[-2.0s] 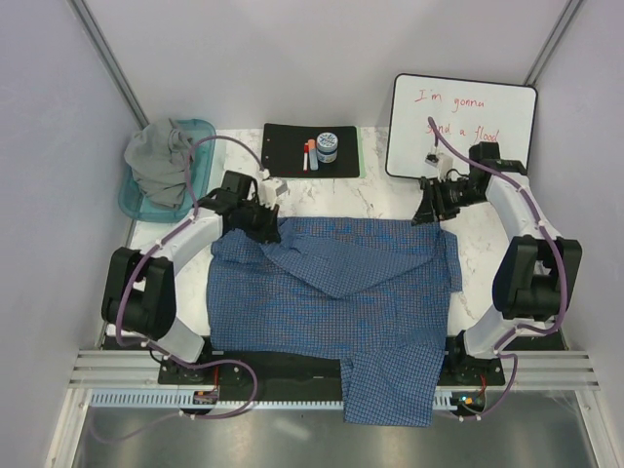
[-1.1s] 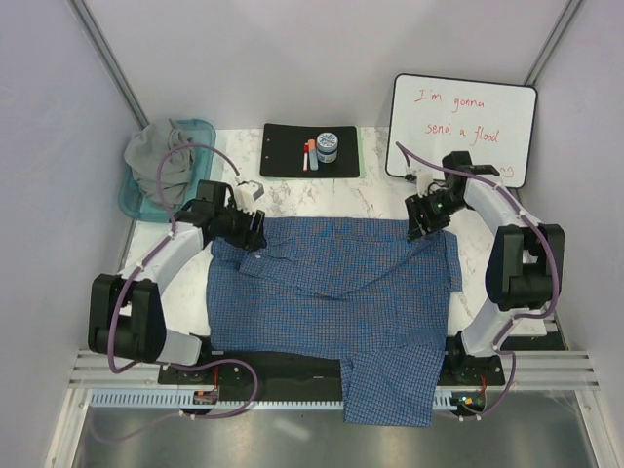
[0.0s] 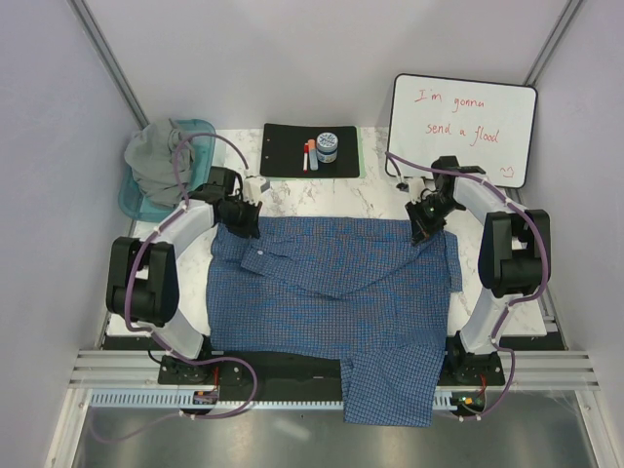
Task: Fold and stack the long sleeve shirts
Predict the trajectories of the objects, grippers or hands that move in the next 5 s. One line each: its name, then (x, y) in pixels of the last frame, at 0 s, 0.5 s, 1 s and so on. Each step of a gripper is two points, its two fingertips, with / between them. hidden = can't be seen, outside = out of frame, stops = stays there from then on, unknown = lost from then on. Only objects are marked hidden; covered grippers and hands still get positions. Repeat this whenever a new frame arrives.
blue checked long sleeve shirt: (337, 299) (337, 299) (337, 299) (338, 295) (339, 272) (339, 272) (339, 272) (339, 272) (340, 266) stops
robot's left gripper: (259, 235)/(259, 235) (263, 229)/(263, 229) (249, 227)/(261, 233) (241, 234)/(252, 238) (243, 208)/(258, 214) (301, 305)/(297, 331) (259, 288)/(263, 309) (228, 273)/(238, 290) (238, 223)/(249, 234) (237, 216)/(250, 228) (229, 272)/(240, 292)
robot's right gripper: (413, 244)/(413, 244) (423, 251)/(424, 251) (422, 242)/(430, 237) (419, 240)/(426, 237) (411, 208)/(424, 201) (429, 269)/(437, 256) (445, 325)/(444, 305) (416, 295)/(417, 279) (400, 245)/(410, 237) (405, 236)/(416, 226) (426, 330)/(424, 309)

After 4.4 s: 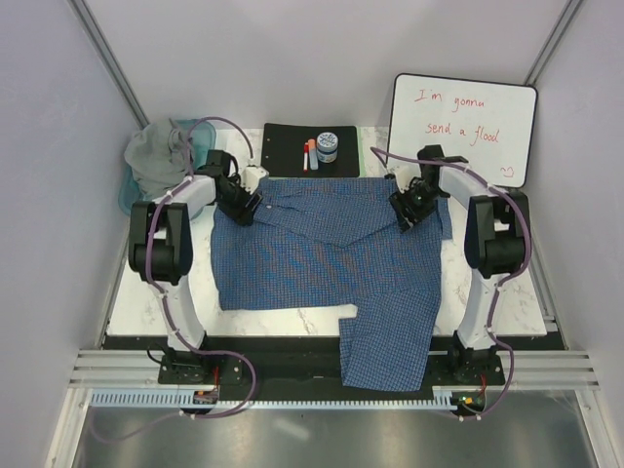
blue checked long sleeve shirt: (340, 261) (340, 261) (340, 261) (340, 261) (340, 261) (339, 262) (340, 245) (340, 237) (339, 231) stops
robot's left gripper: (238, 212)/(251, 223) (230, 265)/(240, 285) (228, 280)/(238, 300) (226, 294)/(231, 313) (231, 308)/(231, 309) (225, 300)/(225, 300) (227, 250)/(227, 250) (233, 210)/(233, 210) (231, 211)/(231, 211) (232, 204)/(232, 204) (231, 203)/(231, 203)
robot's right gripper: (401, 232)/(412, 224) (424, 321)/(423, 301) (418, 326)/(415, 313) (416, 316)/(416, 316) (417, 316)/(417, 316) (418, 303)/(418, 303) (424, 257)/(424, 257) (413, 214)/(413, 214) (406, 205)/(406, 205) (407, 200)/(407, 200) (404, 198)/(404, 198)

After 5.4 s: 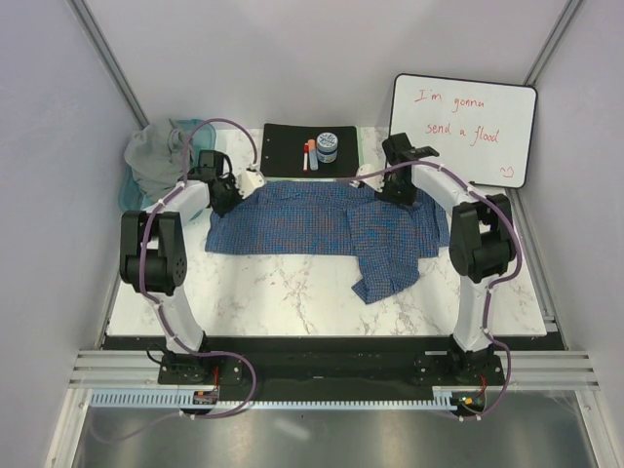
blue checked long sleeve shirt: (339, 227) (339, 227) (338, 229) (335, 255) (335, 255) (335, 255) (335, 255) (335, 255) (334, 254) (329, 249) (329, 249)
robot's left gripper: (228, 205)/(231, 209) (226, 205)/(235, 215) (230, 240)/(235, 246) (222, 276)/(227, 284) (276, 242)/(282, 262) (294, 256)/(297, 273) (299, 253)/(304, 269) (361, 312)/(354, 337) (365, 322)/(365, 322) (378, 221)/(380, 226) (330, 228)/(341, 234)
robot's right gripper: (404, 207)/(406, 201) (419, 216)/(426, 210) (414, 244)/(419, 240) (425, 274)/(432, 268) (416, 235)/(423, 229) (414, 224)/(414, 224) (413, 226)/(413, 226) (407, 218)/(417, 211) (404, 213)/(414, 205) (408, 194)/(421, 185) (404, 213)/(414, 206)

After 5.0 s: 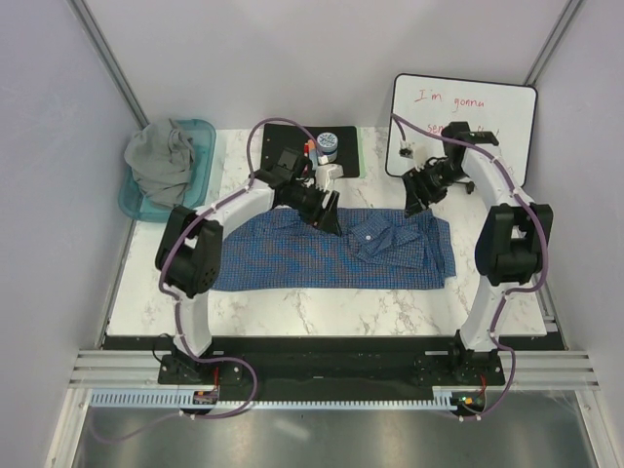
blue checked long sleeve shirt: (329, 249) (329, 249) (329, 249) (329, 249) (329, 249) (331, 246) (333, 243) (336, 240) (335, 238) (334, 242) (329, 248)
robot's left gripper: (330, 228)/(341, 234) (303, 230)/(315, 232) (296, 231)/(308, 233) (293, 230)/(306, 233) (288, 230)/(301, 232) (285, 233)/(298, 235) (284, 234)/(297, 236) (277, 228)/(290, 231) (270, 230)/(286, 236) (257, 229)/(274, 235) (246, 230)/(263, 234)
robot's right gripper: (404, 216)/(414, 209) (387, 245)/(387, 245) (396, 249)/(397, 248) (374, 242)/(380, 235) (363, 247)/(373, 236) (360, 251)/(371, 238) (371, 230)/(371, 230) (386, 158)/(386, 158) (389, 118)/(389, 118) (368, 154)/(368, 154) (341, 205)/(341, 205)

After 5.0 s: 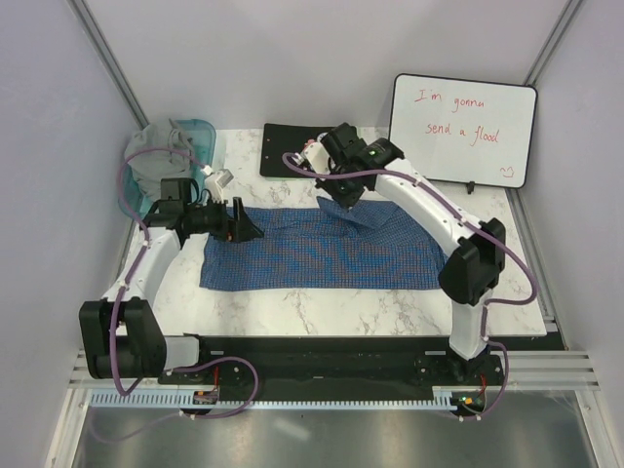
blue checked long sleeve shirt: (329, 248) (329, 248) (329, 249) (329, 249) (329, 249) (329, 249) (329, 249) (325, 250) (323, 253) (323, 258) (324, 262)
robot's left gripper: (246, 230)/(263, 234) (246, 236)/(261, 235) (232, 233)/(247, 230) (224, 233)/(239, 228) (220, 235)/(236, 230) (220, 238)/(236, 237) (248, 240)/(263, 247) (239, 250)/(252, 260) (240, 248)/(256, 260) (264, 239)/(276, 256) (305, 245)/(308, 266)
robot's right gripper: (340, 205)/(340, 205) (293, 220)/(293, 220) (270, 226)/(270, 226) (250, 235)/(250, 235) (249, 232)/(249, 232) (264, 246)/(273, 240) (380, 248)/(384, 247) (387, 254)/(393, 251) (414, 210)/(418, 208) (417, 225)/(419, 224) (433, 220)/(442, 217)

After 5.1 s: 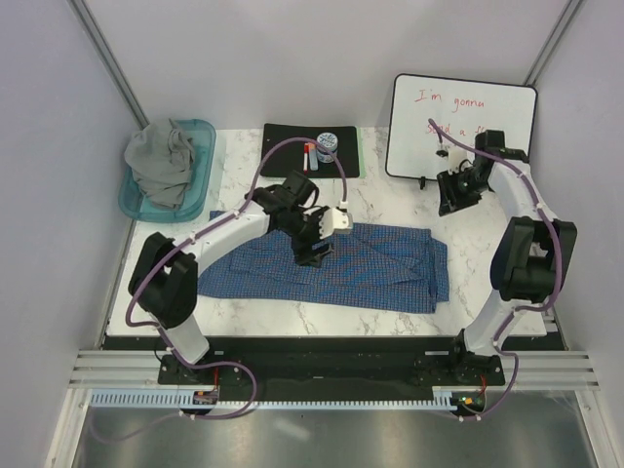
blue checked long sleeve shirt: (324, 263) (324, 263) (324, 262) (324, 261) (324, 261) (324, 261) (324, 261) (323, 259) (319, 257) (315, 256) (361, 264)
robot's left gripper: (320, 243)/(321, 266) (367, 256)/(363, 280) (353, 266)/(350, 287) (344, 272)/(342, 291) (330, 257)/(334, 277) (287, 237)/(297, 252) (284, 245)/(294, 260) (276, 240)/(288, 255) (247, 245)/(260, 257) (237, 252)/(249, 264) (296, 270)/(302, 287)
robot's right gripper: (439, 214)/(447, 211) (425, 228)/(432, 227) (426, 232)/(426, 232) (429, 218)/(429, 218) (434, 216)/(442, 212) (411, 268)/(418, 264) (410, 271)/(411, 270) (412, 257)/(412, 257) (409, 259)/(411, 258) (399, 247)/(401, 245) (450, 247)/(453, 245)

